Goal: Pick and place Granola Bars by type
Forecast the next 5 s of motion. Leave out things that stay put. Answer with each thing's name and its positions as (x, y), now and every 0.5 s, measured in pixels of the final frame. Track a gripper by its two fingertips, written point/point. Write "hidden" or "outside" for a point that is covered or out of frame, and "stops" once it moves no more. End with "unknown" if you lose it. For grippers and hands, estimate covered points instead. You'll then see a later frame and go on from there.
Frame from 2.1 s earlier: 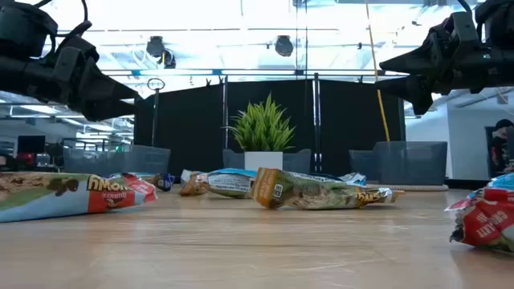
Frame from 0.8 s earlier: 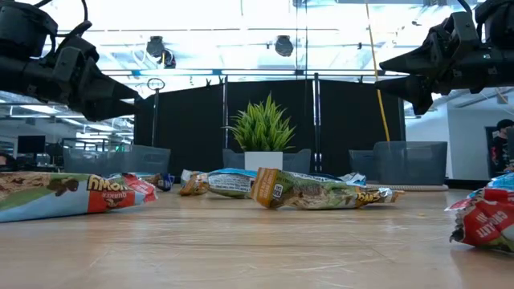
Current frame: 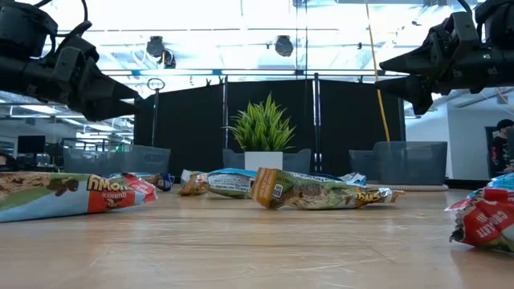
robot's right gripper: (379, 77)/(375, 94) (379, 76)/(374, 93) (379, 76)/(374, 92) (379, 76)/(374, 92) (379, 75)/(374, 92) (379, 76)/(374, 95) (381, 82)/(374, 103) (388, 46)/(372, 64) outside (388, 22)/(358, 33) (437, 79)/(389, 88)

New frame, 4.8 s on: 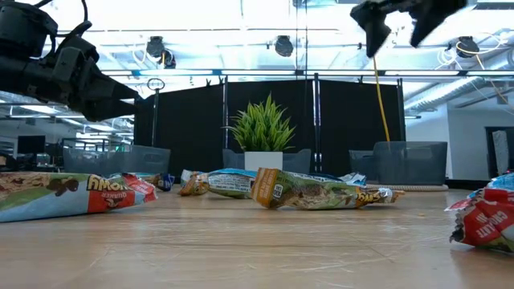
red and blue granola bar: (503, 189) (503, 189) (503, 189) (503, 189) (504, 189) (507, 185) (496, 113) (454, 50) (407, 61) (379, 97) (373, 136)
robot's right gripper: (413, 50)/(372, 61) outside/(450, 139) outside/(471, 171) outside/(480, 192) outside/(494, 198) outside/(512, 194) (498, 106)/(496, 106) (442, 44)/(442, 45) (401, 72)/(401, 72) (372, 102)/(372, 102) (379, 152)/(379, 152)

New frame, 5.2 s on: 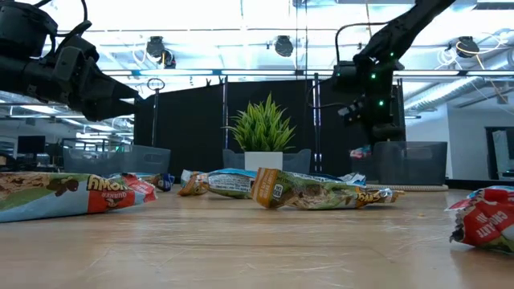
red and blue granola bar: (372, 153) (379, 163) (384, 172) stops
robot's right gripper: (373, 157)/(373, 157) (375, 172)/(375, 172) (374, 172)/(372, 169) (376, 173)/(372, 166) (376, 146)/(372, 137) (401, 108)/(399, 102) (425, 83)/(423, 82) (422, 66)/(416, 75) (445, 67)/(432, 81) outside outside

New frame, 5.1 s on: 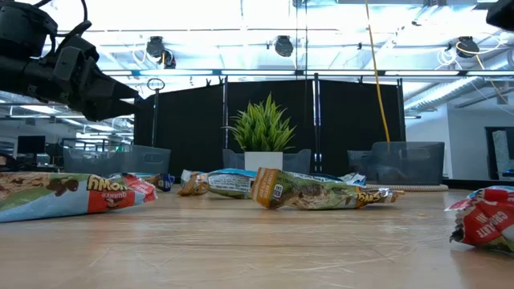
red and blue granola bar: (492, 219) (492, 219) (492, 219) (497, 210) (459, 100) (425, 34) (404, 68) (380, 104) (375, 140) (382, 159) (392, 169)
robot's right gripper: outside outside outside outside outside (430, 45)/(429, 46) (413, 79)/(412, 80) (385, 108)/(385, 108) (390, 145)/(390, 145) (399, 166)/(399, 166) (399, 174)/(398, 173)

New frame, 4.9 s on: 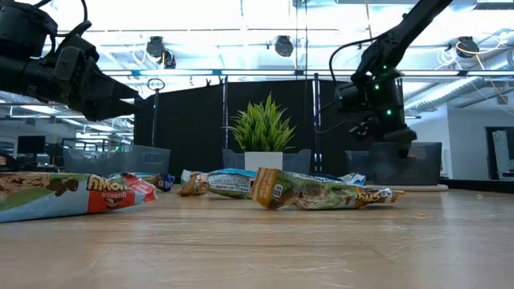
robot's left gripper: (141, 111)/(138, 95) (141, 111)/(138, 95) (141, 111)/(138, 95) (141, 111)/(138, 95) (141, 111)/(138, 95) (141, 111)/(138, 95) (141, 111)/(138, 95) (141, 110)/(138, 95) (141, 110)/(138, 95) (142, 108)/(139, 85) (138, 28)/outside
robot's right gripper: (403, 172)/(403, 172) (404, 165)/(400, 160) (396, 161)/(392, 155) (366, 127)/(367, 118) (320, 76)/(321, 69) outside outside (235, 48)/(228, 48) (259, 24)/(258, 35) (261, 12)/(260, 27) (252, 14)/(255, 29)

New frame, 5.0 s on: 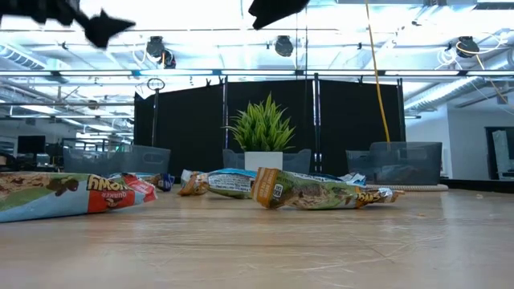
red and blue granola bar: (64, 195) (64, 195) (64, 195) (64, 195) (64, 195) (65, 195) (64, 196) (62, 191) (77, 178) hidden hidden
robot's left gripper: (139, 20)/outside outside (114, 14)/outside (54, 88)/(64, 30) (20, 156)/(51, 110) (5, 203)/(26, 148) (8, 217)/(22, 189) (12, 214)/(13, 210) (81, 174)/(81, 173) (235, 11)/(235, 10) outside
robot's right gripper: (250, 13)/(254, 27) (246, 12)/(248, 23) (256, 6)/(257, 18) (261, 2)/(266, 15) outside/(264, 13) outside/(263, 13) outside/(263, 12) outside/(262, 11) outside outside outside

